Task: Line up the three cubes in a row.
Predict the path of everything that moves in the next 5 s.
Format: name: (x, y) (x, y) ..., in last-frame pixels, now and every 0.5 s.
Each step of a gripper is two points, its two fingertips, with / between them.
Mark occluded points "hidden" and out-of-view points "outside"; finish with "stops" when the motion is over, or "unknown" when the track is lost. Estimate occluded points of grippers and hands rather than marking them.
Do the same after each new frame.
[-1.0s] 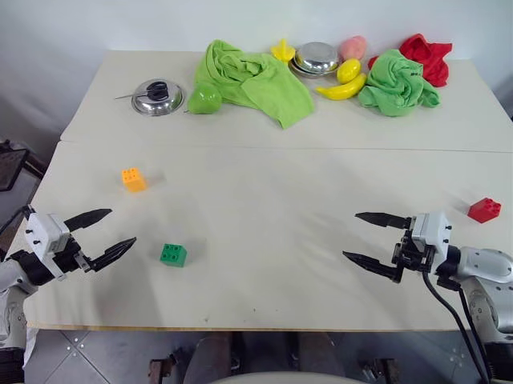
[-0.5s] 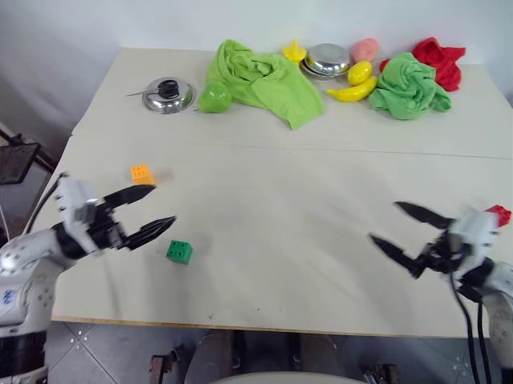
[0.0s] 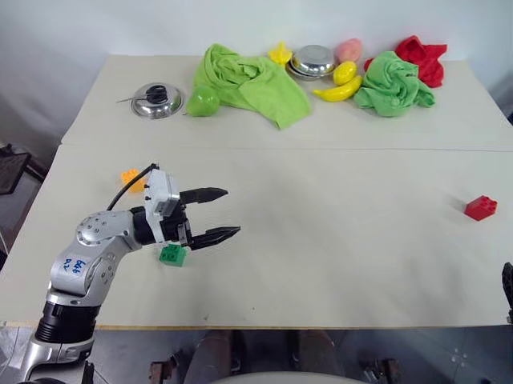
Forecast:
red cube: (481, 208) (487, 212) (489, 212) (458, 209) (366, 216) (355, 213) (360, 215) (358, 214) (360, 216) (362, 217) (367, 218)
green cube: (172, 255) (176, 254) (176, 254) (176, 254) (176, 254) (176, 254) (174, 255) (172, 255) (177, 251) (182, 247) (198, 224)
orange cube: (133, 181) (138, 179) (139, 178) (139, 178) (139, 178) (138, 178) (135, 179) (133, 179) (135, 179) (138, 178) (143, 175)
left gripper: (228, 192)/(241, 228) (229, 190)/(243, 226) (244, 198)/(250, 239) (243, 198)/(249, 239) (234, 197)/(241, 238) (224, 196)/(233, 237) (220, 192)/(230, 232) (91, 226)/(123, 245) (124, 228)/(146, 249) (157, 231)/(170, 252) (195, 213)/(201, 235)
right gripper: (508, 262)/(503, 276) (499, 201)/(494, 206) (490, 204)/(471, 210) (465, 205)/(447, 216) (371, 209)/(365, 228) (360, 204)/(357, 224) (359, 201)/(362, 230) (334, 200)/(341, 245) (350, 215)/(355, 261) (365, 230)/(369, 277) (385, 246)/(386, 292)

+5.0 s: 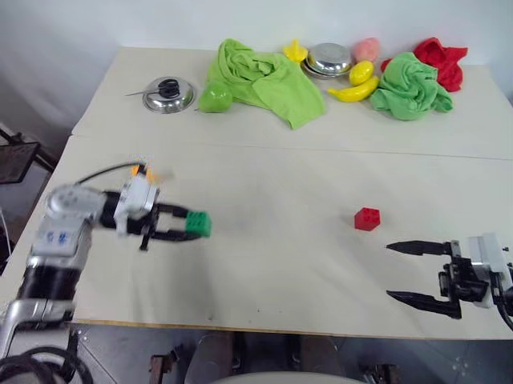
green cube: (198, 224) (294, 206) (305, 216) stops
orange cube: (143, 175) (142, 176) (145, 175) (143, 175) (142, 176) (142, 176) (137, 178) (143, 175) (228, 197) (247, 209) (248, 209)
left gripper: (195, 213)/(201, 235) (292, 198)/(294, 217) (304, 206)/(305, 227) (285, 202)/(288, 231) (179, 214)/(200, 233) (74, 227)/(112, 234) (117, 170)/(152, 171) (132, 178)/(153, 179) (223, 192)/(229, 208) (244, 201)/(246, 220) (222, 205)/(226, 227)
right gripper: (385, 246)/(386, 292) (428, 237)/(410, 277) (434, 243)/(408, 278) (415, 237)/(390, 273) (371, 223)/(354, 264) (327, 210)/(317, 255) (338, 210)/(329, 254) (337, 210)/(325, 253) (396, 234)/(375, 271) (408, 237)/(382, 275) (414, 233)/(389, 272)

